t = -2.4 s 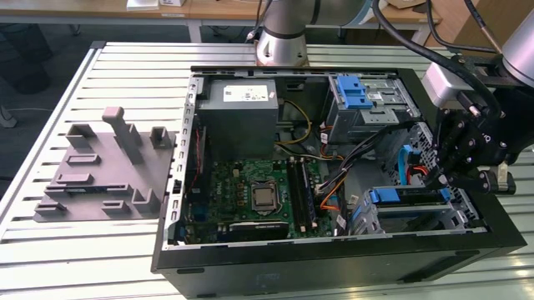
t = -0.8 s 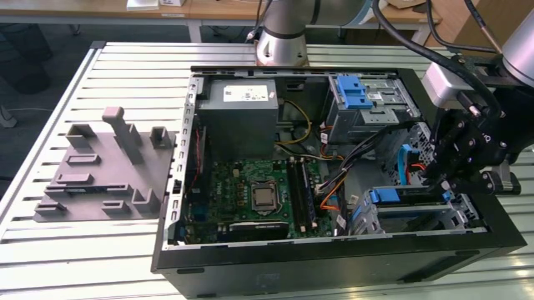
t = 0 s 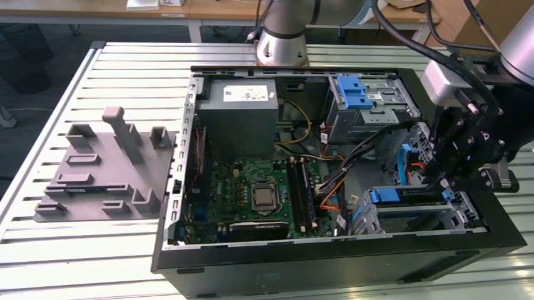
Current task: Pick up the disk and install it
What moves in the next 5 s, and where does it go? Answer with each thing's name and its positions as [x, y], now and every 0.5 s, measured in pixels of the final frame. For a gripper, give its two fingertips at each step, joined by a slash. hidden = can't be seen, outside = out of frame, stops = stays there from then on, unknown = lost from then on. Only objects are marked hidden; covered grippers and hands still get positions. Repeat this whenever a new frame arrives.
black power connector with red wires: [424, 178] [423, 176] [423, 175] [423, 173] [422, 171] [421, 170] [421, 167] stops
gripper: [430, 176]/[436, 189] [429, 174]/[435, 187] [429, 173]/[435, 187] [429, 172]/[434, 185] [428, 169]/[433, 183] [426, 167]/[432, 180] [425, 165]/[431, 177] [424, 162]/[429, 175] stops

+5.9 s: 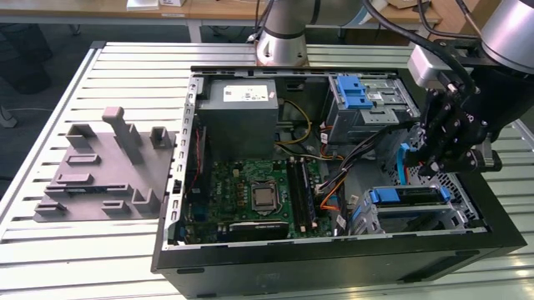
gripper: [422, 161]/[428, 173] [422, 161]/[427, 174] [423, 163]/[428, 176] [423, 165]/[429, 177] [424, 165]/[429, 177] [425, 169]/[427, 173] [425, 169]/[427, 173] [425, 171]/[427, 175] [426, 173]/[428, 177] [427, 177]/[428, 181] [425, 177]/[426, 181]

